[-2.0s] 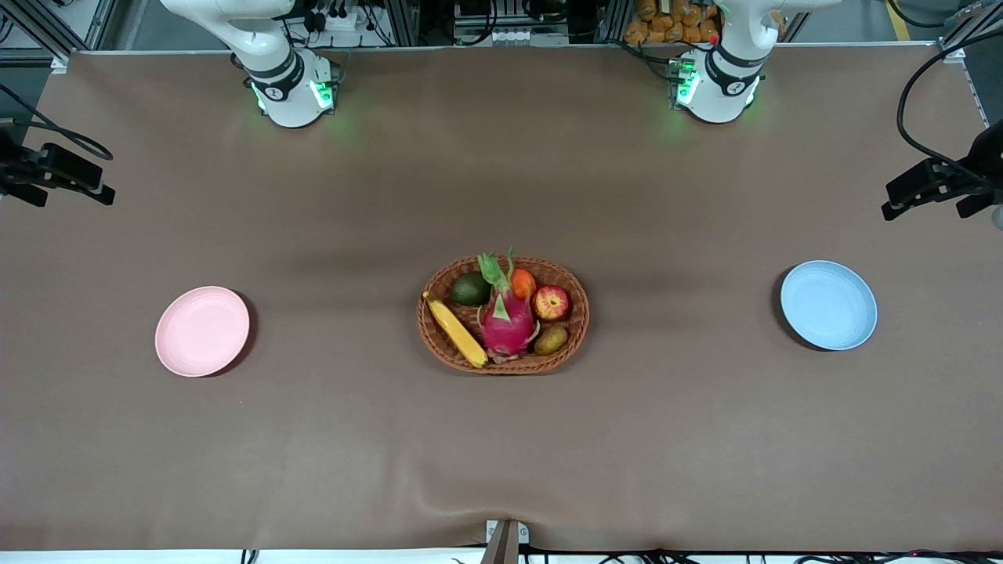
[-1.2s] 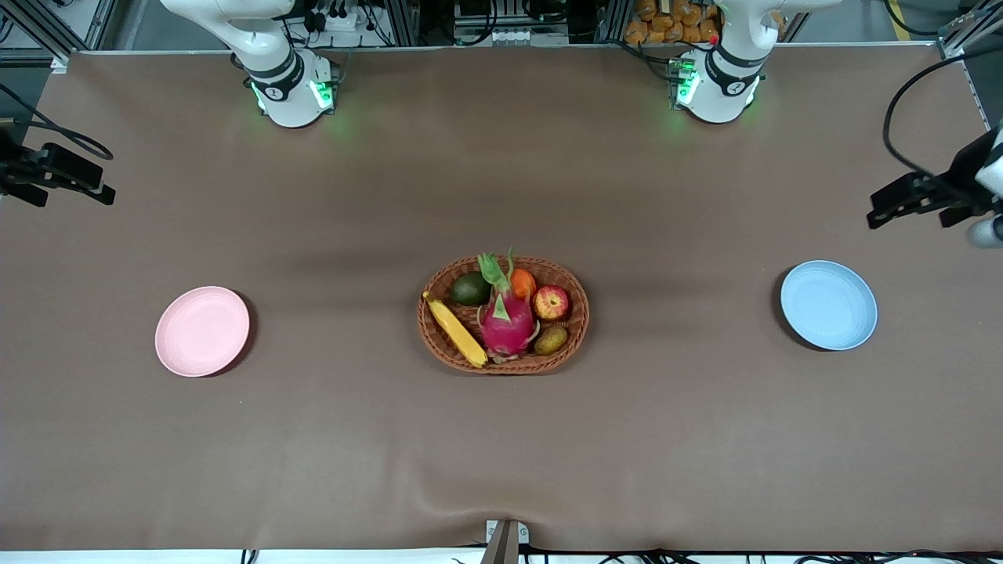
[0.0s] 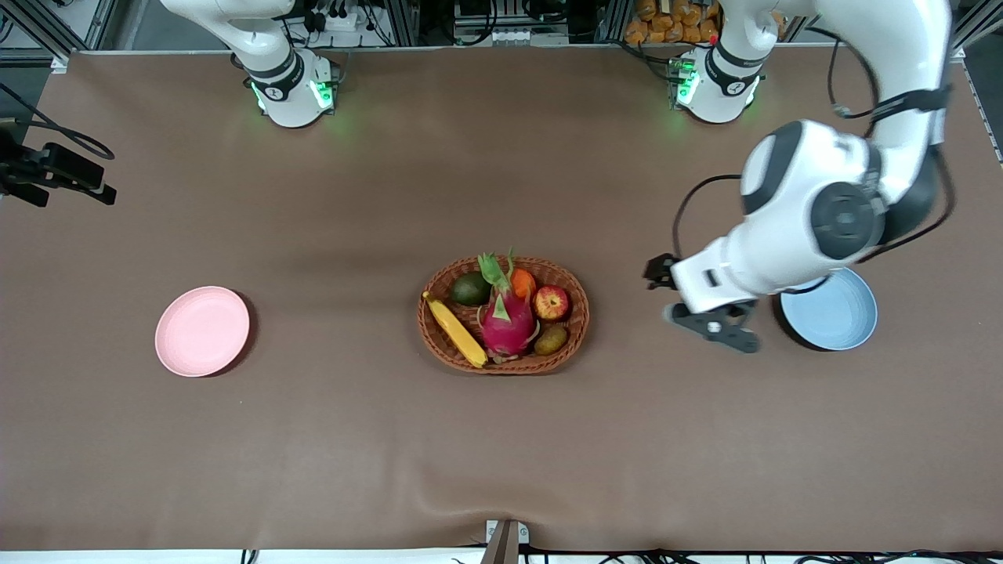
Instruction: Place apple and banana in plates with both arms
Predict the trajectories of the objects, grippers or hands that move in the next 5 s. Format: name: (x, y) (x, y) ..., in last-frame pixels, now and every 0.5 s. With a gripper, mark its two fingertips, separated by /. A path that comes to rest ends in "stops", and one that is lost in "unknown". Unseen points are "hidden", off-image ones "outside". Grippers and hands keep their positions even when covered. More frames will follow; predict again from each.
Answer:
red apple: (552, 302) (552, 302) (552, 302) (552, 302) (552, 302) (552, 302) hidden hidden hidden (588, 302) (653, 316)
robot's left gripper: (653, 286)/(702, 307) (602, 303)/(641, 330) (560, 297)/(595, 326) (541, 287)/(574, 316) (539, 290)/(572, 318) (538, 290)/(570, 318) (533, 289)/(564, 317) (533, 290)/(561, 315) (535, 293)/(559, 314) (550, 283)/(576, 306) (639, 304)/(668, 322)
robot's right gripper: (49, 200)/(112, 198) (50, 200)/(113, 198) (51, 200)/(114, 198) (51, 200)/(114, 198) (51, 200)/(114, 198) (51, 200)/(114, 198) (51, 200)/(114, 197) (51, 200)/(114, 198) (59, 206)/(122, 202) (84, 220)/(147, 214) (152, 261)/(210, 251)

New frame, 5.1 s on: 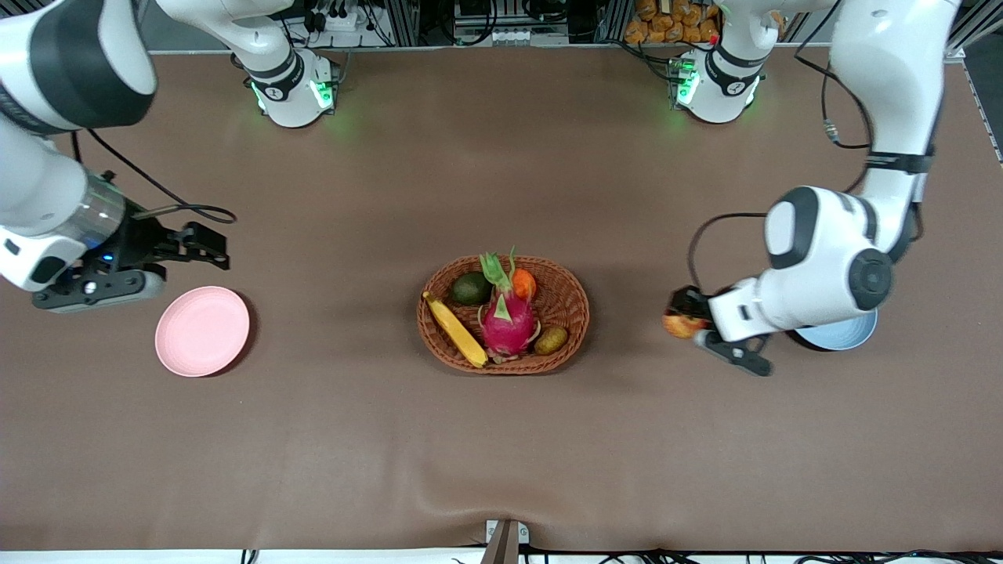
red apple: (683, 323) (791, 321) (837, 301) stops
yellow banana: (454, 331) (454, 331) (454, 331) (454, 331) (454, 331) hidden hidden hidden hidden (370, 318) (272, 308)
robot's left gripper: (669, 312)/(699, 328) (782, 317)/(816, 328) (828, 296)/(863, 304) (831, 295)/(864, 303) (826, 296)/(858, 304) (820, 294)/(862, 304) (828, 302)/(872, 314) (857, 314)/(909, 330) (855, 316)/(908, 335) (849, 295)/(911, 313) (861, 251)/(923, 258)
robot's right gripper: (166, 273)/(225, 262) (244, 312)/(299, 296) (361, 368)/(409, 349) (402, 389)/(448, 378) (447, 373)/(490, 358) (459, 368)/(490, 357) (461, 368)/(488, 358) (468, 366)/(483, 360) (455, 369)/(471, 364) (404, 377)/(422, 374) (254, 369)/(273, 370)

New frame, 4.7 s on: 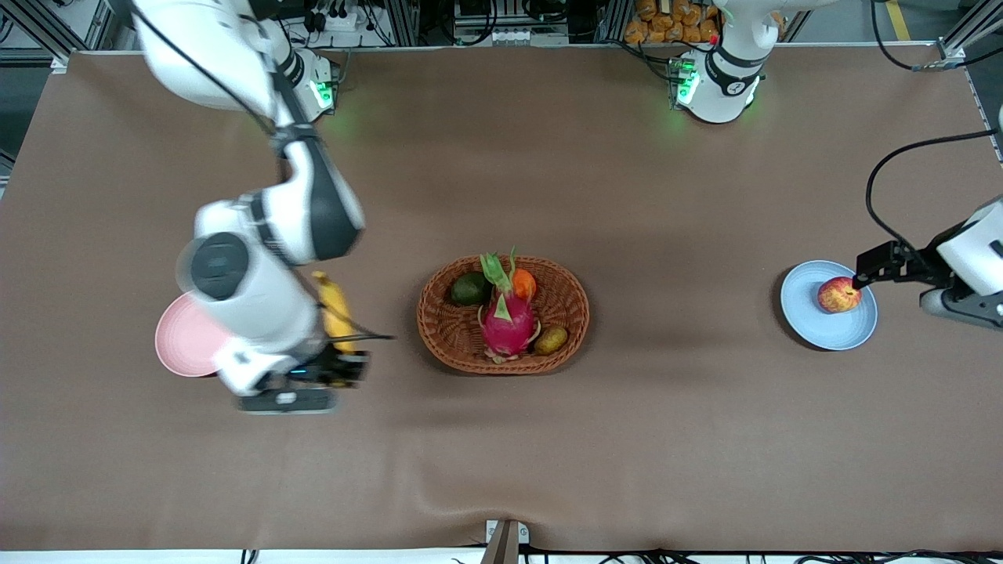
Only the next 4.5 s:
yellow banana: (335, 318) (240, 303) (189, 293) (192, 307) (207, 322) stops
robot's left gripper: (856, 286)/(919, 301) (867, 229)/(930, 234) (889, 181)/(954, 182) (885, 193)/(951, 193) (881, 196)/(948, 197) (883, 197)/(950, 194) (884, 197)/(950, 195) (883, 197)/(950, 195) (877, 203)/(942, 200) (878, 203)/(943, 200)
robot's right gripper: (338, 382)/(357, 382) (227, 358)/(246, 360) (175, 338)/(193, 340) (178, 345)/(194, 346) (186, 349)/(209, 352) (161, 350)/(205, 354) (84, 285)/(138, 286) (26, 243)/(84, 245) (33, 220)/(86, 226) (40, 205)/(101, 208)

